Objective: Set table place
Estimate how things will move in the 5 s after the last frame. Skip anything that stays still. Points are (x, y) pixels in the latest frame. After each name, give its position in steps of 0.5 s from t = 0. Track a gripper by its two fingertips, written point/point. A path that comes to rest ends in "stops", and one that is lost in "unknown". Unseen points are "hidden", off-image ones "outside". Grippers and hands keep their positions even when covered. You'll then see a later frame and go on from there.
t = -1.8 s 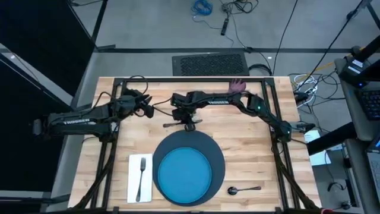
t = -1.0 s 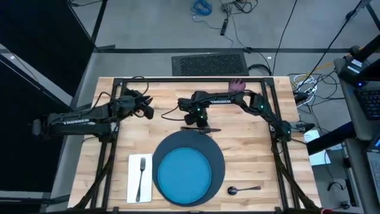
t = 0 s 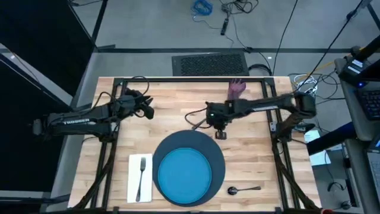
metal table knife: (207, 118) (201, 117) (198, 117) (199, 119) (204, 119) (208, 119) (209, 119) (209, 119) (209, 119) (210, 119) (213, 123)
right gripper: (208, 119)/(205, 117) (200, 118)/(203, 117) (197, 118)/(199, 117) (198, 121)/(201, 119) (200, 120)/(205, 115) (201, 120)/(208, 112) (204, 121)/(211, 113) (206, 122)/(213, 114) (208, 122)/(212, 116) (210, 121)/(212, 119) (213, 125)/(215, 122)

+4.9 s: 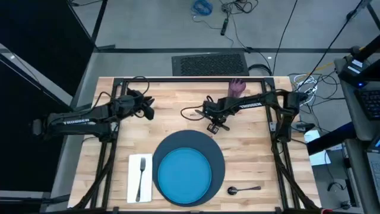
metal table knife: (213, 120) (217, 134) (220, 140) (221, 141) (221, 141) (221, 141) (222, 145) (224, 152) (226, 159) (228, 164) (228, 164)
right gripper: (212, 122)/(214, 119) (216, 136)/(219, 133) (219, 142)/(222, 140) (219, 144)/(224, 139) (219, 144)/(226, 139) (220, 144)/(224, 140) (222, 148)/(225, 145) (223, 154)/(226, 152) (225, 161)/(228, 159) (226, 165)/(229, 164) (227, 166)/(230, 165)

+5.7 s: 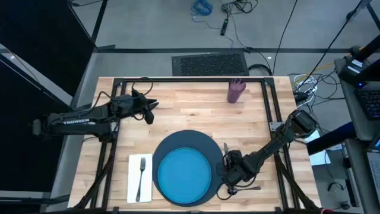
left gripper: (157, 100)/(159, 103) (157, 100)/(159, 103) (158, 100)/(160, 103) (158, 100)/(160, 103) (158, 100)/(160, 103) (160, 98)/(161, 101) (163, 100)/(164, 103) (167, 102)/(169, 105) stops
right gripper: (227, 166)/(230, 165) (227, 166)/(231, 165) (223, 166)/(232, 165) (221, 166)/(231, 164) (218, 168)/(227, 167) (227, 184)/(235, 188) (248, 187)/(249, 197) (242, 187)/(243, 196) (240, 186)/(240, 195) stops

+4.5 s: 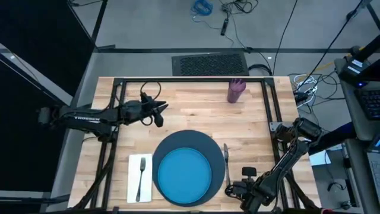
metal spoon: (242, 190) (241, 189) (241, 189) (241, 189) (240, 188) (240, 188) hidden hidden hidden hidden (245, 162)
right gripper: (240, 186)/(240, 194) (240, 186)/(240, 193) (240, 187)/(240, 192) (240, 188)/(240, 191) (240, 187)/(239, 190) (241, 183)/(239, 185) (241, 173)/(239, 174) (240, 166)/(237, 166) (241, 163)/(238, 164) (243, 163)/(240, 163) (246, 162)/(243, 163)

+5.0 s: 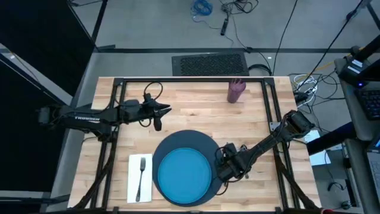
right gripper: (246, 162)/(243, 163) (246, 162)/(243, 163) (247, 162)/(243, 163) (248, 162)/(241, 163) (248, 162)/(240, 163) (247, 162)/(239, 163) (244, 163)/(236, 164) (240, 164)/(232, 165) (236, 164)/(228, 166) stops

